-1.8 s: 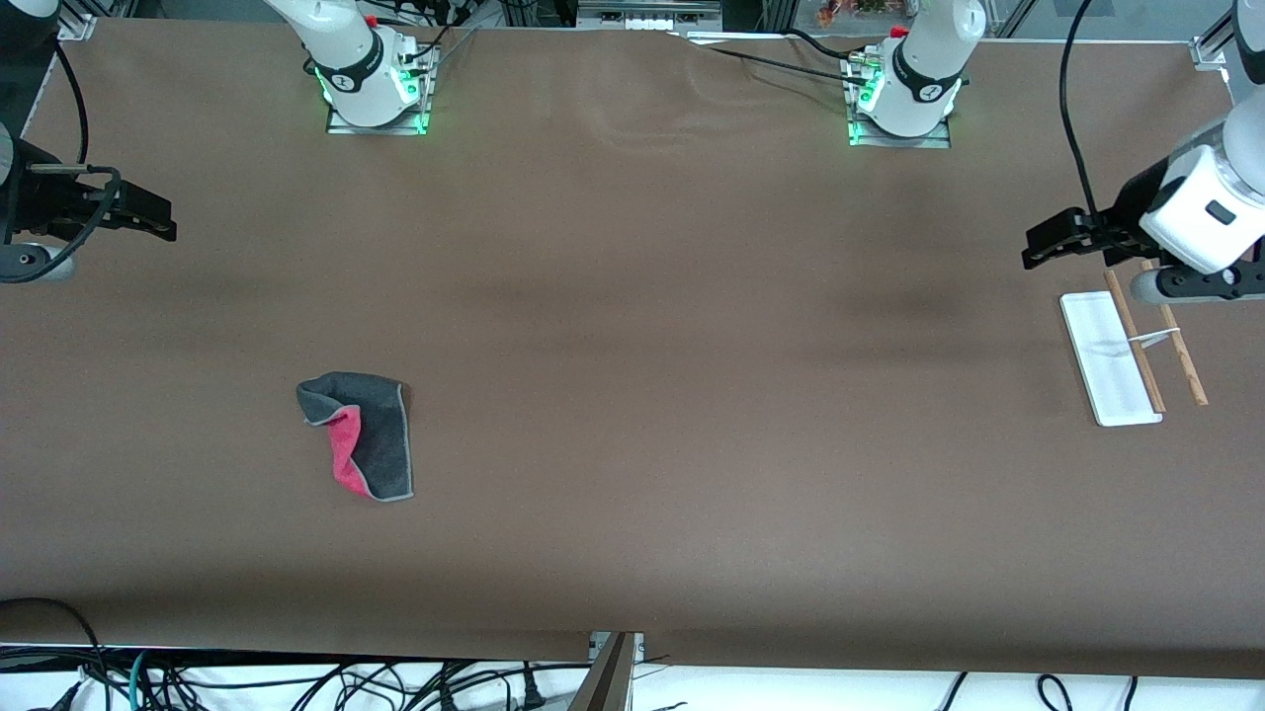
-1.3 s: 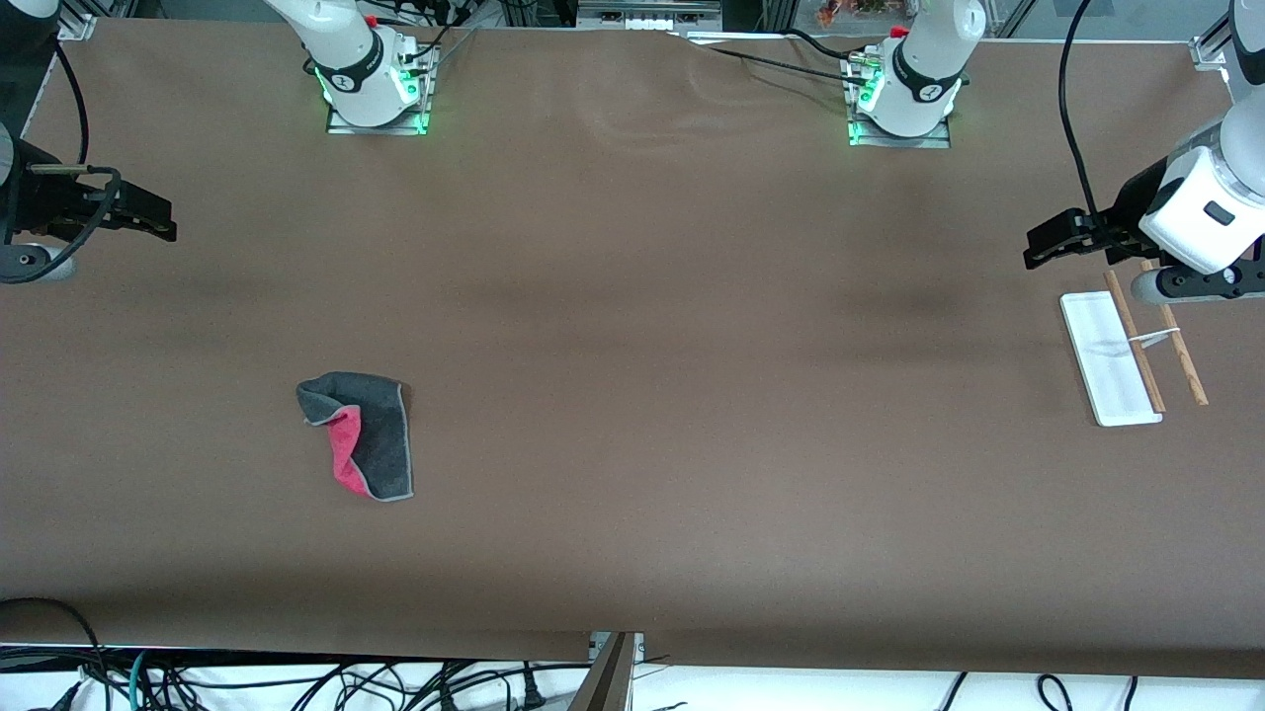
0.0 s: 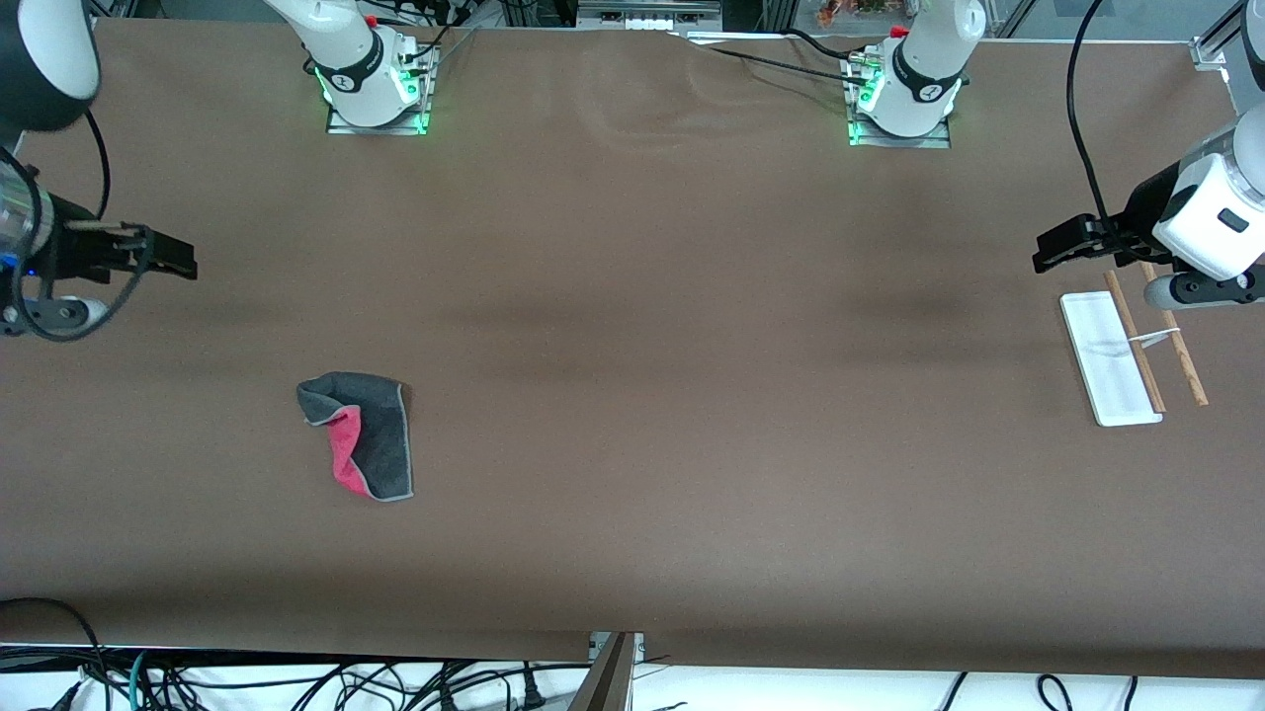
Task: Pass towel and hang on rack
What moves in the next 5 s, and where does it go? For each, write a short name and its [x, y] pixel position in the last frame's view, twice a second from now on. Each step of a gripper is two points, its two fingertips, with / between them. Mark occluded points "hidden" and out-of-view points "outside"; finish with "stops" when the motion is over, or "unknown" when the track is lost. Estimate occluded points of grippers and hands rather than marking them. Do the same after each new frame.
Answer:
robot's right gripper: [109, 274]/[189, 270] [169, 348]/[241, 343] [242, 403]/[302, 397] [257, 432]/[315, 426] [268, 436]/[323, 439] [265, 416]/[318, 425] [264, 413]/[316, 423] [264, 423]/[316, 432] [279, 412]/[329, 421] [294, 409]/[316, 413] [302, 400]/[310, 402]

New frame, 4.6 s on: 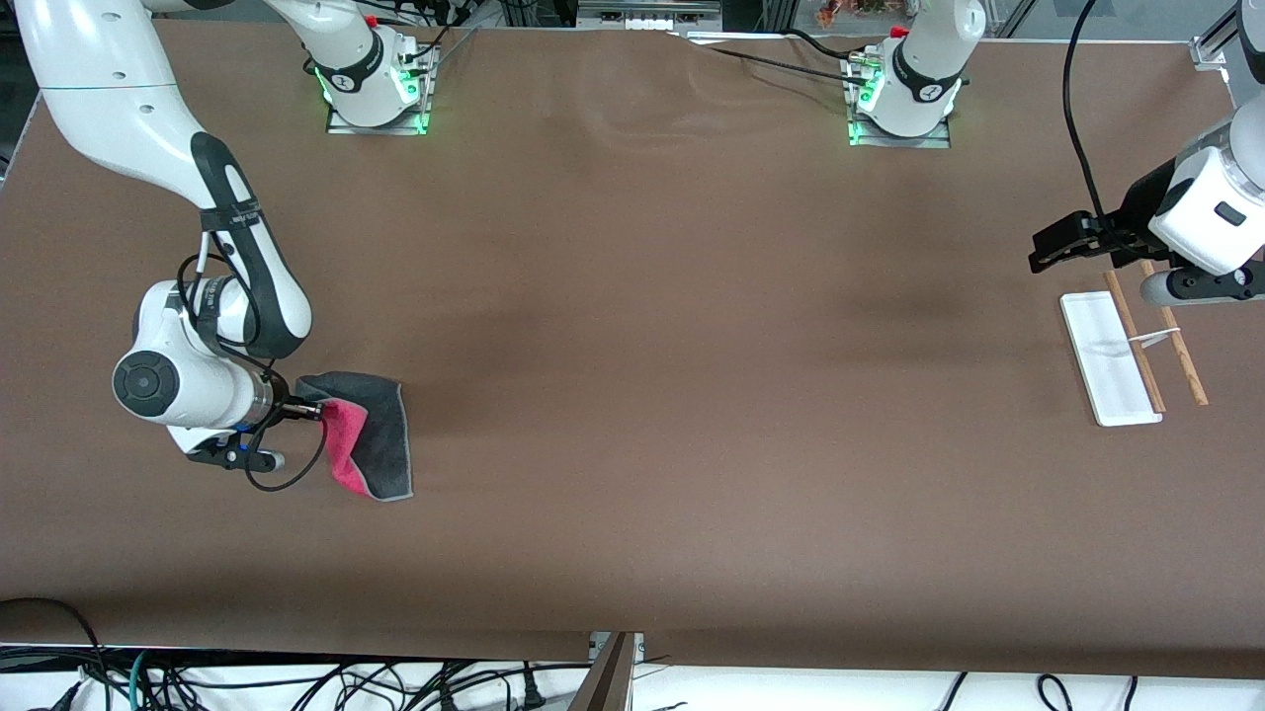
pink and grey towel: [364, 429] [364, 429] [365, 430] [412, 394] [521, 361] [631, 328] [639, 328] [670, 315] [674, 314] [673, 314] [683, 308]
robot's left gripper: [1034, 263]/[1109, 258] [1034, 263]/[1109, 258] [1034, 263]/[1108, 258] [1034, 263]/[1108, 258] [1031, 265]/[1103, 261] [1022, 282]/[1084, 279] [967, 300]/[1026, 299] [889, 323]/[933, 349] [835, 316]/[868, 358] [763, 311]/[781, 362] [722, 309]/[735, 361]
robot's right gripper: [297, 408]/[312, 411] [305, 396]/[308, 397] [315, 397]/[316, 397] [379, 364]/[380, 364] [483, 329]/[484, 328] [612, 303]/[614, 303] [640, 296]/[641, 296] [661, 294]/[663, 294] [669, 293]/[670, 293] [672, 294]/[673, 293] [684, 287]/[685, 287]

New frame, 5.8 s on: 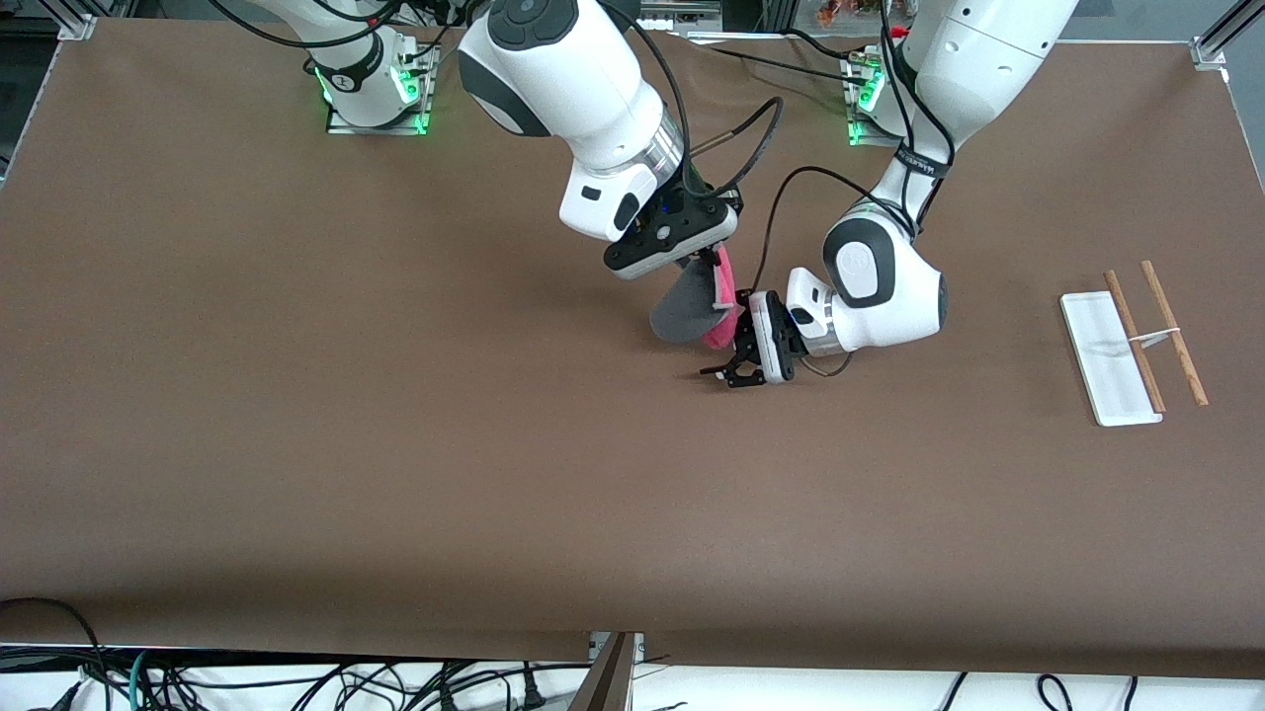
pink and grey towel: [698, 298] [706, 305] [713, 323] [750, 357] [843, 371] [970, 323] [1074, 313] [1125, 319] [1155, 329] stops
robot's left gripper: [692, 323]/[703, 370] [694, 349]/[695, 354] [723, 366]/[723, 367] [760, 371]/[761, 373] [872, 361]/[872, 362] [1021, 311]/[1021, 313] [1133, 289]/[1133, 290] [1176, 310]/[1177, 311] [1225, 313]/[1226, 314] [1240, 309]/[1240, 311] [1261, 313]/[1262, 314]
robot's right gripper: [713, 263]/[714, 262] [718, 259]/[719, 259] [716, 260]/[720, 259] [678, 279]/[725, 260] [584, 304]/[654, 285] [448, 344]/[518, 321] [274, 354]/[348, 329] [118, 315]/[204, 299] [34, 264]/[124, 258] [48, 253]/[136, 249] [71, 255]/[156, 249]

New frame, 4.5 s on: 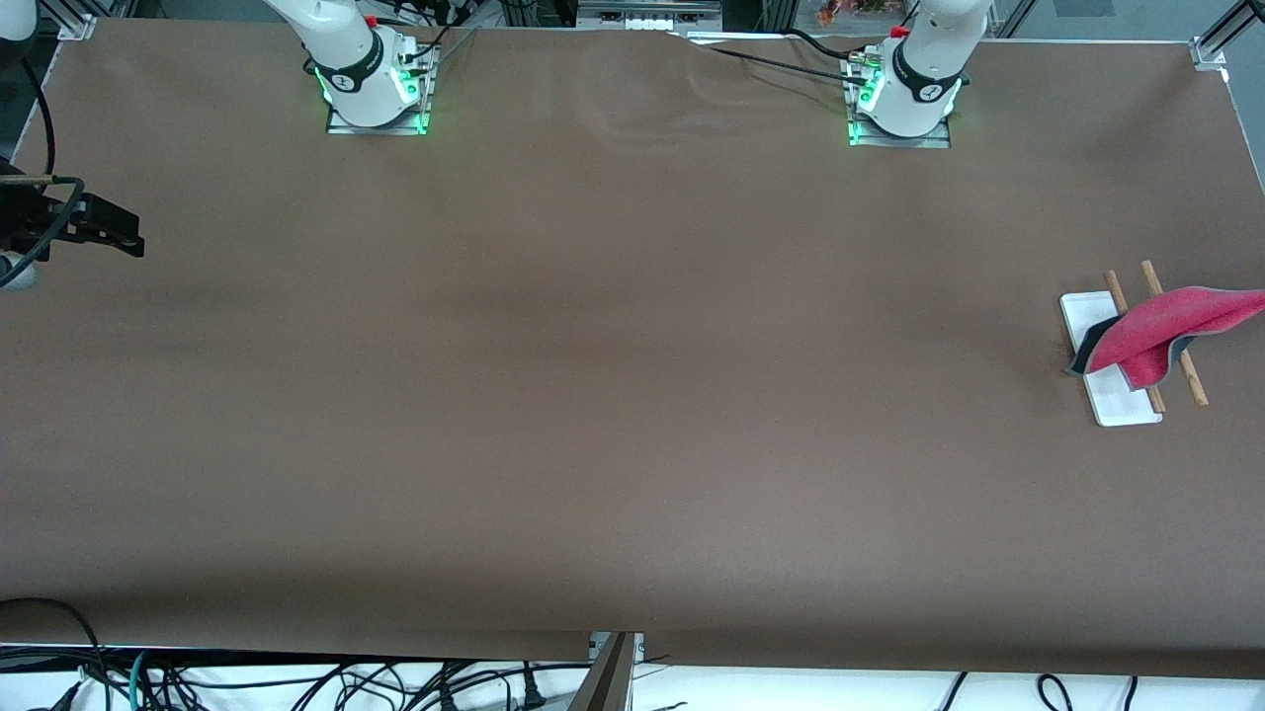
robot's left gripper: [1241, 310]/[1242, 311] [1261, 313]/[1263, 316] [1250, 308]/outside outside outside [1253, 333]/outside [1165, 272]/[1241, 312] [1080, 258]/[1155, 265] [1062, 251]/[1135, 252] [1068, 258]/[1141, 258] [1049, 260]/[1123, 262]
robot's right gripper: [50, 253]/[137, 249] [71, 255]/[156, 249] stops

